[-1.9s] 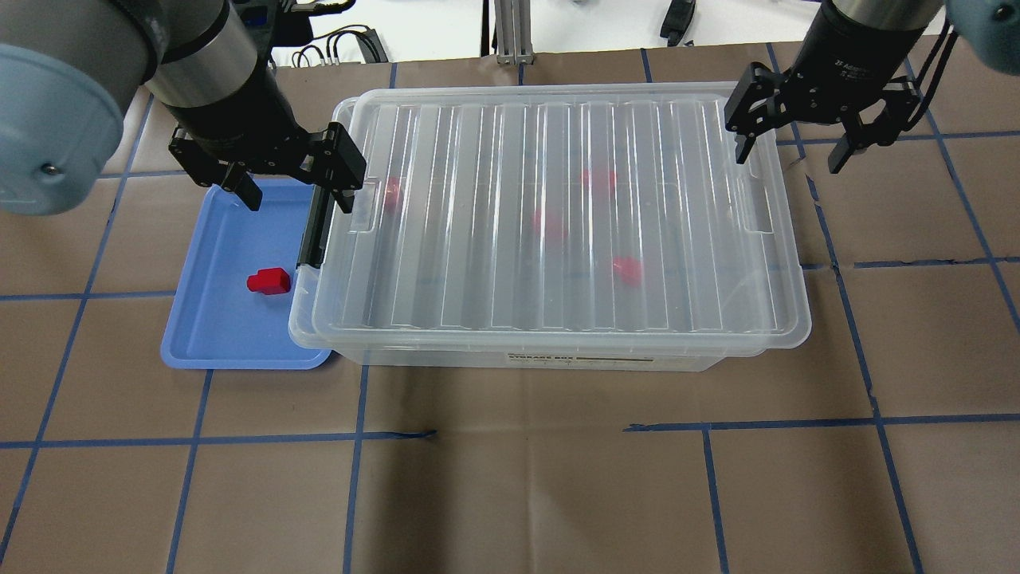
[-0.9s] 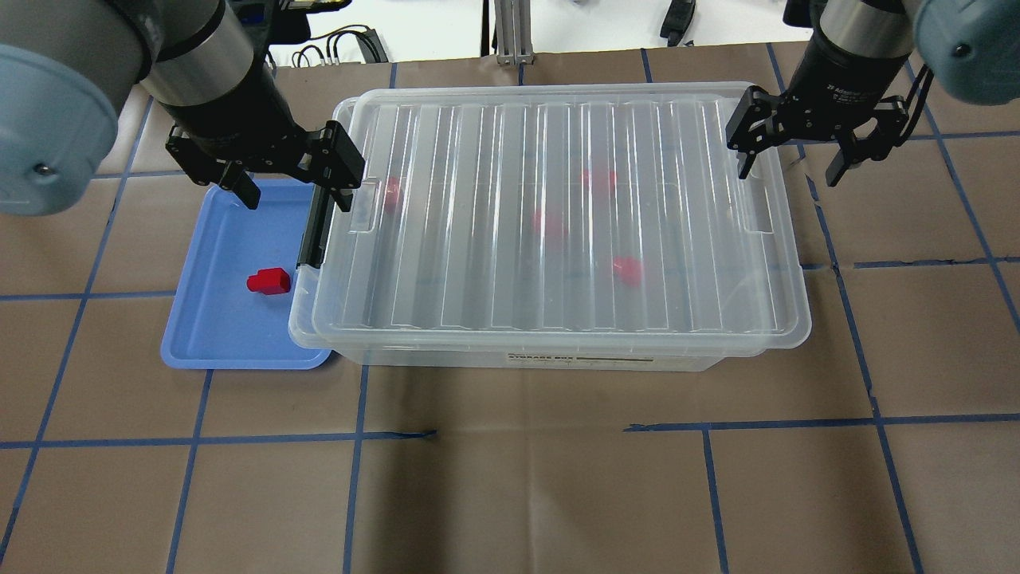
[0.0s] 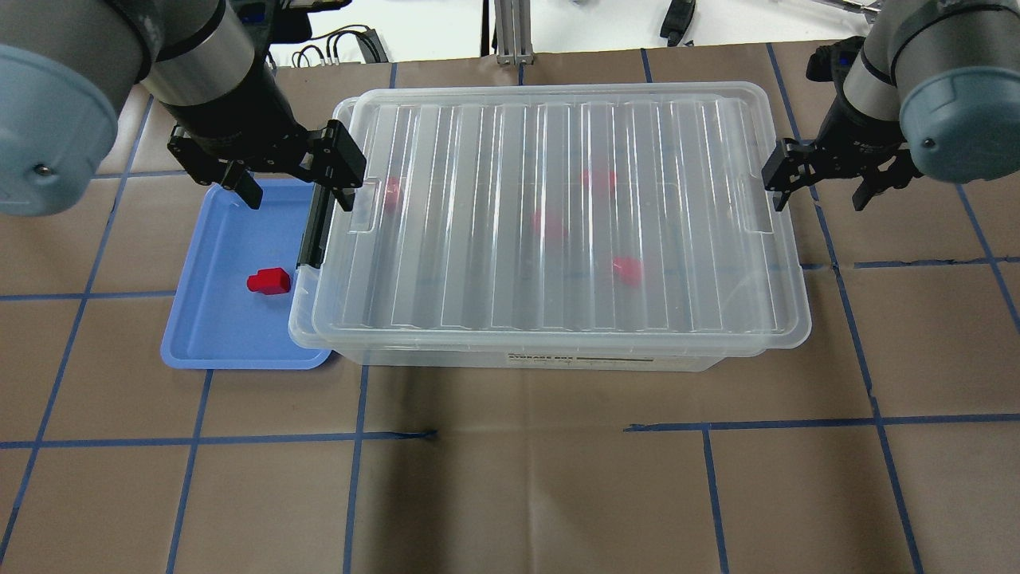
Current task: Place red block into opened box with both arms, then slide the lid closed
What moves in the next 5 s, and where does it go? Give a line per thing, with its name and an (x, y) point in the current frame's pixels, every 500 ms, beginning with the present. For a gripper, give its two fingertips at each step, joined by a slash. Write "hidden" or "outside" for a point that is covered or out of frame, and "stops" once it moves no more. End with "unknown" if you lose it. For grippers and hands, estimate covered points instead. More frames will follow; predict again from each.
clear plastic lid: (558, 215) (591, 215) (625, 215) (661, 216) (697, 216) (725, 217) stops
red block: (269, 282) (269, 282) (269, 282) (269, 282) (269, 282) (269, 282) (269, 282) (269, 282) (269, 282) (262, 269) (242, 231)
robot's left gripper: (264, 202)/(348, 204) (262, 203)/(346, 206) (234, 186)/(311, 203) (169, 174)/(215, 219) (165, 190)/(171, 247) (213, 217)/(205, 271) (248, 241)/(238, 289) (262, 256)/(252, 302) (270, 270)/(263, 303) (264, 267)/(261, 285) (240, 230)/(236, 249)
robot's right gripper: (780, 204)/(853, 204) (775, 219)/(846, 217) (834, 220)/(905, 214) (919, 232)/(992, 223) (952, 228)/outside (909, 192)/(994, 186) (812, 153)/(901, 156) (740, 146)/(827, 158) (735, 144)/(823, 157) (731, 144)/(819, 156) (727, 146)/(815, 154)

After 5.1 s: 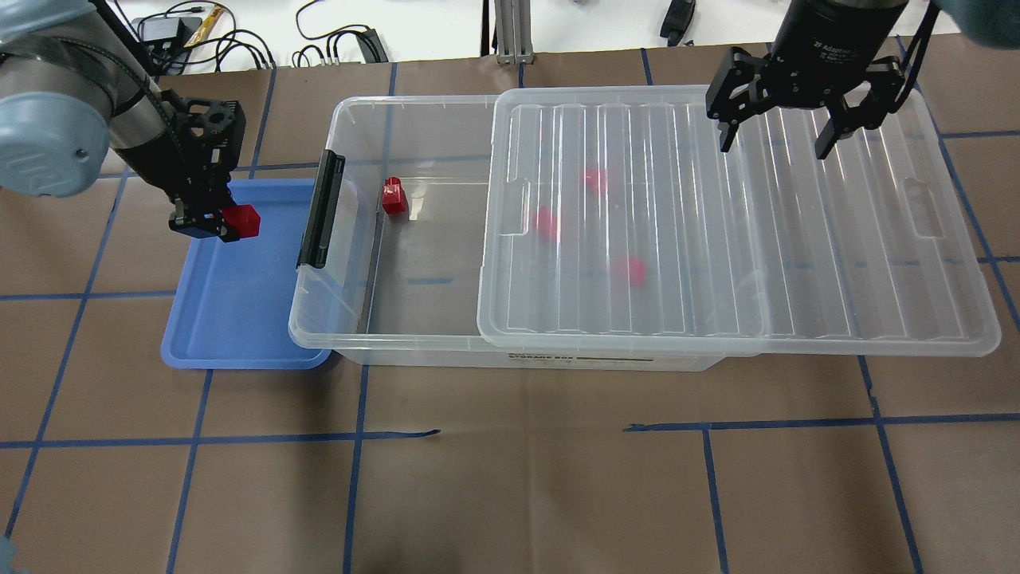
clear plastic lid: (725, 217) (725, 217) (725, 217) (725, 217) (725, 217) (725, 217) (725, 217) (725, 217) (725, 217) (722, 217) (692, 217)
red block: (237, 222) (346, 208) (405, 242) (417, 275) stops
robot's left gripper: (243, 220)/(239, 240) (338, 205)/(340, 226) (403, 242)/(406, 261) (415, 272)/(417, 290) (413, 265)/(418, 295) (394, 221)/(402, 271) (351, 182)/(362, 238) (280, 177)/(325, 225) (242, 174)/(319, 192) (251, 164)/(333, 159) (250, 165)/(331, 163)
robot's right gripper: (727, 147)/(814, 154) (726, 151)/(813, 158) (726, 152)/(813, 159) (728, 152)/(815, 159) (733, 151)/(820, 157) (748, 150)/(834, 152) (857, 157)/(939, 156) (976, 206)/outside outside (973, 231)/outside (933, 225)/(1005, 226)

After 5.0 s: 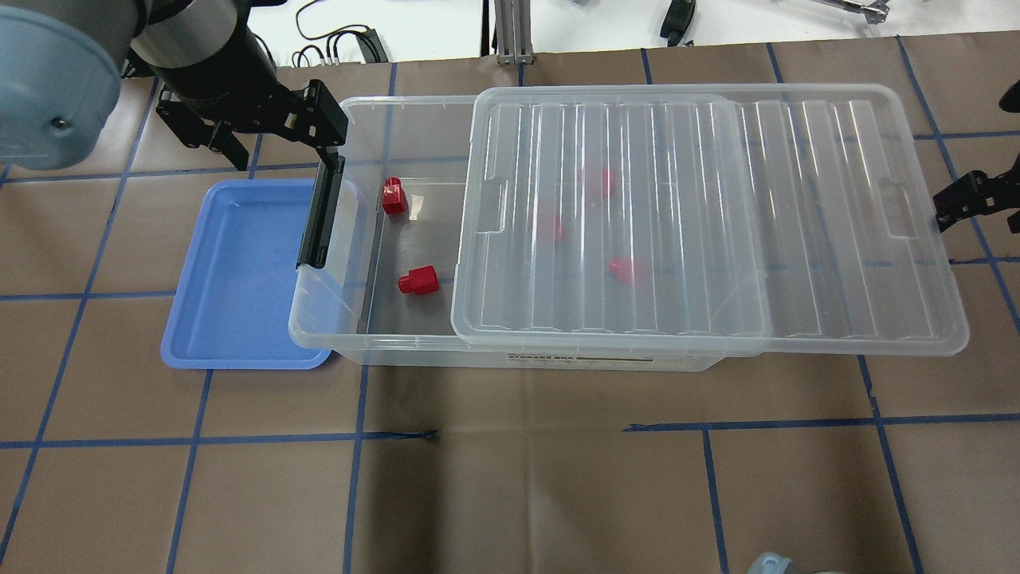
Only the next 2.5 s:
clear plastic lid: (698, 217) (639, 218) (580, 218) stops
robot's right gripper: (938, 225)/(1010, 226) (877, 224)/(948, 225) (812, 218)/(882, 219) (791, 206)/(862, 207) (742, 170)/(821, 179) (704, 171)/(790, 184)

